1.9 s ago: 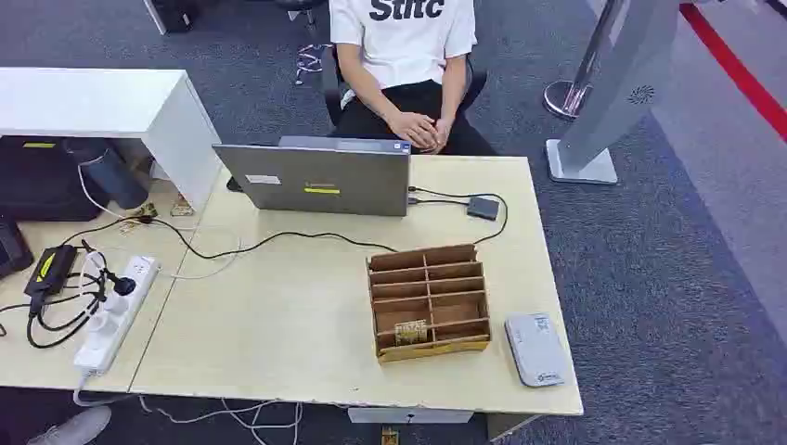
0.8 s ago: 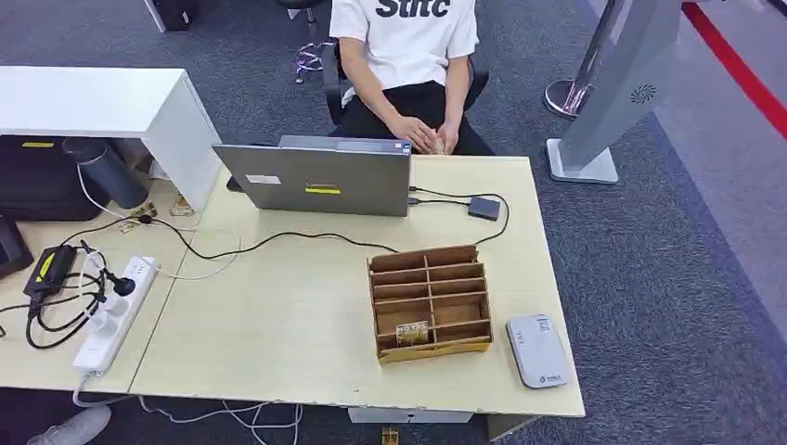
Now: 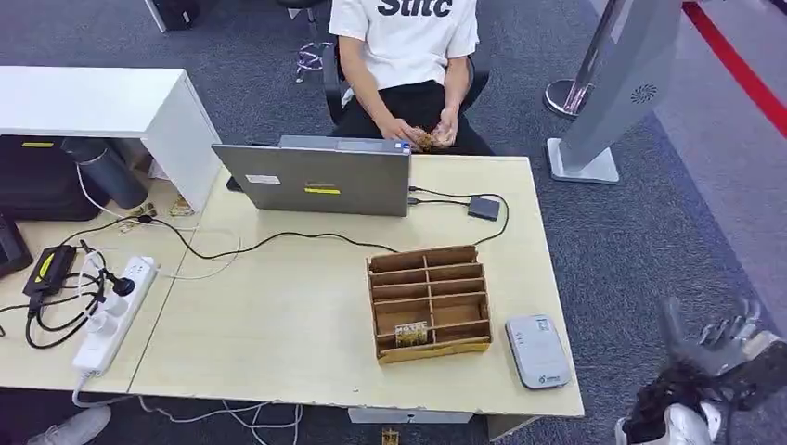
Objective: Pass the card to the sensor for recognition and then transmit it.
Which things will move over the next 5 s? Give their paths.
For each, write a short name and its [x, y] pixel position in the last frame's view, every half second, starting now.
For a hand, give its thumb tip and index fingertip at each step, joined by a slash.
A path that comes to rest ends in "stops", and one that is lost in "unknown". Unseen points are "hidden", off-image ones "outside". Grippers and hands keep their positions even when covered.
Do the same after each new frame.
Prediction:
gold card: [423, 138] [406, 82] [384, 105] [397, 139] [422, 141] [484, 167] [566, 221] [606, 283] [556, 310] [505, 338] [507, 335]
robot hand: [668, 299]/[748, 301] [557, 261]/[665, 184] [458, 181]/[485, 93] [417, 166]/[432, 106] [429, 153]/[439, 121] [483, 177]/[498, 157] [561, 232]/[581, 217] [604, 293]/[620, 278] [560, 317]/[566, 300] [516, 341]/[512, 322] [516, 337]/[512, 320]
human hand on the left: [417, 133]/[416, 148] [398, 86]/[405, 95] [371, 96]/[382, 112] [393, 131]/[388, 148] [408, 132]/[403, 147] [397, 95]/[394, 111] [394, 82]/[394, 99] [399, 108]/[401, 124] [388, 122]/[386, 136] [376, 136]/[371, 149] [378, 136]/[373, 149]
human hand on the right: [438, 129]/[434, 141] [437, 57]/[439, 71] [437, 11]/[446, 12] [433, 2]/[444, 0] [431, 2]/[443, 0] outside outside [400, 27]/[407, 26] [410, 87]/[416, 91] [419, 146]/[424, 156] [419, 146]/[425, 156]

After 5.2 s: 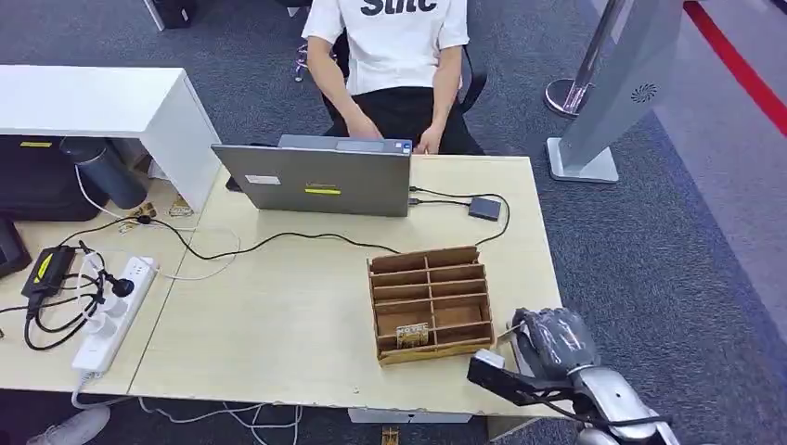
gold card: [508, 333] [483, 234] [416, 194] [349, 154] [336, 93] [413, 84] hidden hidden hidden hidden [436, 120]
robot hand: [516, 336]/[513, 320] [493, 219]/[487, 202] [425, 189]/[419, 170] [358, 160]/[351, 139] [328, 193]/[329, 124] [379, 293]/[362, 207] [411, 352]/[399, 265] [432, 355]/[444, 261] [452, 349]/[476, 252] stops
human hand on the left: [379, 136]/[374, 149] [414, 92]/[407, 103] [372, 111]/[365, 123] [329, 130]/[322, 142] [332, 90]/[334, 102] [408, 96]/[401, 109] [394, 136]/[389, 149] [394, 136]/[389, 149] [392, 136]/[387, 149] [399, 124]/[393, 136] [435, 118]/[424, 128]
human hand on the right: [419, 146]/[425, 156] [408, 146]/[407, 157] [418, 146]/[418, 158] [427, 146]/[428, 158] [423, 144]/[423, 157] [416, 136]/[417, 151] [418, 145]/[420, 155] [417, 142]/[415, 152] [416, 141]/[415, 152] [419, 140]/[416, 152] [438, 150]/[439, 160]

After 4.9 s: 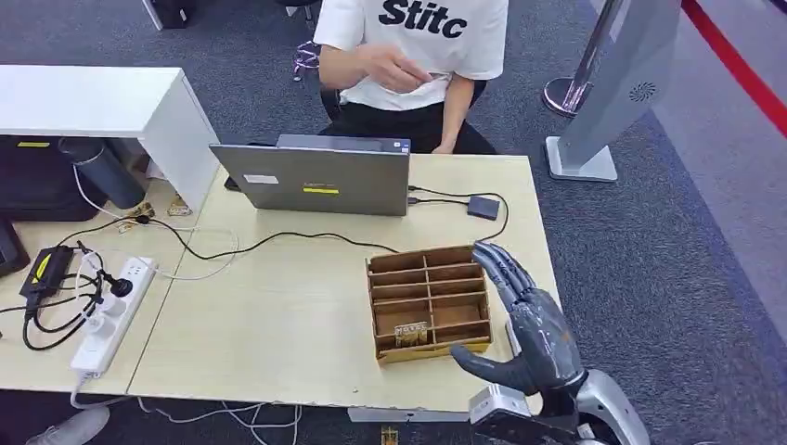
gold card: [430, 76] [457, 295] hidden hidden hidden hidden hidden hidden hidden hidden hidden
gold hotel card: [411, 333] [411, 333] hidden hidden [409, 352] [402, 348] stops
robot hand: [453, 349]/[475, 253] [454, 347]/[475, 252] [454, 347]/[475, 252] [454, 348]/[475, 252] [461, 349]/[477, 256] [479, 370]/[482, 285] [467, 379]/[461, 293] [454, 385]/[444, 300] [448, 388]/[438, 304] [443, 390]/[432, 308] [442, 390]/[431, 308]
human hand on the left: [428, 76]/[418, 86] [462, 287]/[450, 298] [428, 329]/[413, 341] [398, 346]/[386, 363] [412, 277]/[417, 295] [427, 233]/[434, 252] [445, 132]/[453, 150] [432, 129]/[434, 143] [424, 135]/[424, 147] [416, 140]/[414, 151] [415, 143]/[411, 152]
human hand on the right: [435, 150]/[437, 160] [449, 150]/[449, 161] [452, 149]/[451, 160] [453, 150]/[450, 161] [452, 151]/[450, 161] [452, 150]/[449, 160] [447, 145]/[441, 156] [433, 147]/[431, 157] [432, 144]/[428, 155] stops

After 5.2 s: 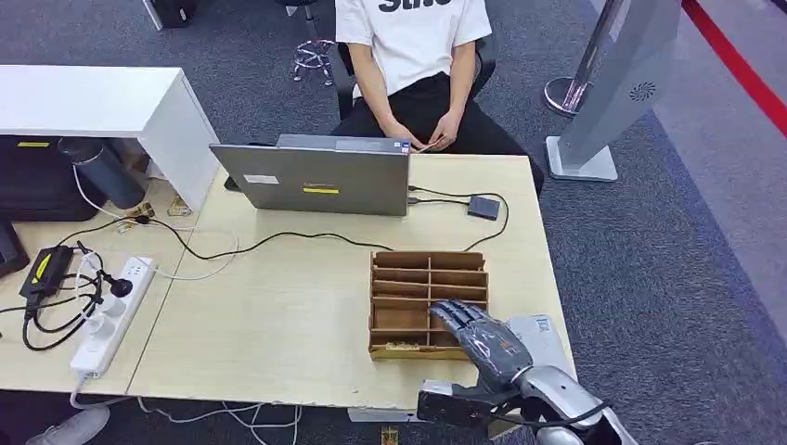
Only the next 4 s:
gold card: hidden hidden [465, 345] [470, 335] [486, 291] [470, 260] [426, 193] [363, 146] [337, 103]
gold hotel card: [402, 348] [410, 357] [418, 366] [417, 357] [414, 347] stops
wooden desk organizer: [428, 306] [435, 313] [443, 320] [443, 314] [440, 306] stops
robot hand: [443, 388]/[432, 307] [449, 367]/[443, 315] [455, 344]/[456, 323] [462, 335]/[461, 314] [480, 284]/[480, 268] [472, 251]/[471, 233] [428, 181]/[426, 160] [356, 149]/[358, 123] [316, 193]/[318, 120]
human hand on the left: [417, 143]/[412, 152] [417, 143]/[412, 152] [417, 143]/[412, 152] [417, 143]/[412, 152] [418, 142]/[412, 151] [425, 113]/[421, 122] [400, 102]/[412, 97] [353, 128]/[344, 138] [339, 99]/[346, 121]
human hand on the right: [432, 140]/[425, 150] [430, 140]/[424, 150] [428, 139]/[422, 150] [428, 139]/[421, 150] [430, 138]/[424, 150] [438, 144]/[435, 154] [447, 140]/[445, 153] [444, 147]/[441, 158] [439, 150]/[438, 160]

